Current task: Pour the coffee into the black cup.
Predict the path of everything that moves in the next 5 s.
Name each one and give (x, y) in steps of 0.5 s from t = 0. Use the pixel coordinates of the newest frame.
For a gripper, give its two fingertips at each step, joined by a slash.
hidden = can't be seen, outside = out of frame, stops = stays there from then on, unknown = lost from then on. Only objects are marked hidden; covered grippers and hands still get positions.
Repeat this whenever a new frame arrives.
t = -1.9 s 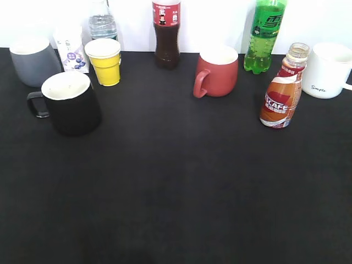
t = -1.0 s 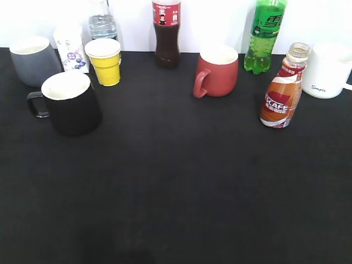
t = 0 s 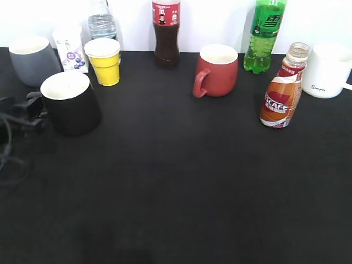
black mug: (69, 103) (73, 102) (76, 102) (130, 96) (135, 100) (135, 100) (135, 100) (136, 103) (166, 121) (221, 125) (260, 135)
Nescafe coffee bottle: (283, 89) (283, 89) (283, 89) (283, 89) (283, 89) (283, 89) (283, 89) (282, 86) (298, 40) (298, 43) (298, 48)
robot's left gripper: (15, 102)/(39, 102) (24, 99)/(45, 99) (54, 86)/(57, 86) (118, 69)/(120, 71) (121, 75)/(123, 76) (120, 75)/(123, 76) (120, 75)/(123, 76) (120, 75)/(122, 76) (157, 91)/(159, 92) (235, 87)/(237, 90) (243, 93)/(245, 95)
robot's right gripper: outside outside outside outside outside (327, 108)/outside (277, 115)/(307, 106) (257, 101)/(276, 92) (264, 60)/(285, 39) (267, 57)/(281, 20) (270, 56)/(279, 19)

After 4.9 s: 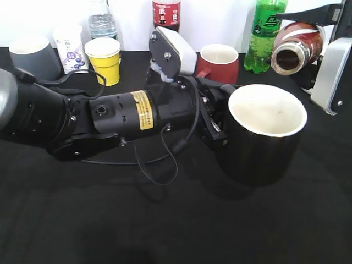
black mug: (260, 135) (260, 135) (259, 137) (257, 139) (256, 140) (254, 136) (250, 125) (159, 98) (107, 91) (104, 94) (104, 94)
Nescafe coffee bottle: (298, 47) (297, 50) (297, 49) (298, 48) (298, 49) (299, 45) (300, 37) (303, 32) (304, 30) (307, 42) (304, 60)
robot's left gripper: (242, 92)/(244, 95) (243, 93)/(245, 95) (242, 93)/(245, 95) (238, 98)/(241, 101) (237, 99)/(240, 102) (237, 100)/(240, 102) (238, 95)/(241, 97) (129, 66)/(131, 67) (81, 80)/(83, 80) (66, 94)/(78, 95) (40, 63)/(54, 67)
robot's right gripper: (270, 56)/(279, 19) (271, 56)/(278, 19) (274, 51)/(280, 15) (275, 47)/(282, 11) (276, 46)/(282, 10) (277, 44)/(282, 9) (272, 50)/(281, 12) (264, 44)/(284, 28) (265, 41)/(286, 26) (266, 38)/(287, 24) (268, 86)/(289, 78)

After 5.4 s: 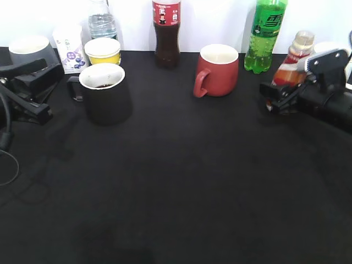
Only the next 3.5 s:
robot's left gripper: (45, 65)/(58, 69) (45, 65)/(58, 70) (26, 91)/(48, 93) outside outside stops
robot's right gripper: (264, 88)/(285, 80) (268, 96)/(295, 86) (322, 98)/outside outside outside stops

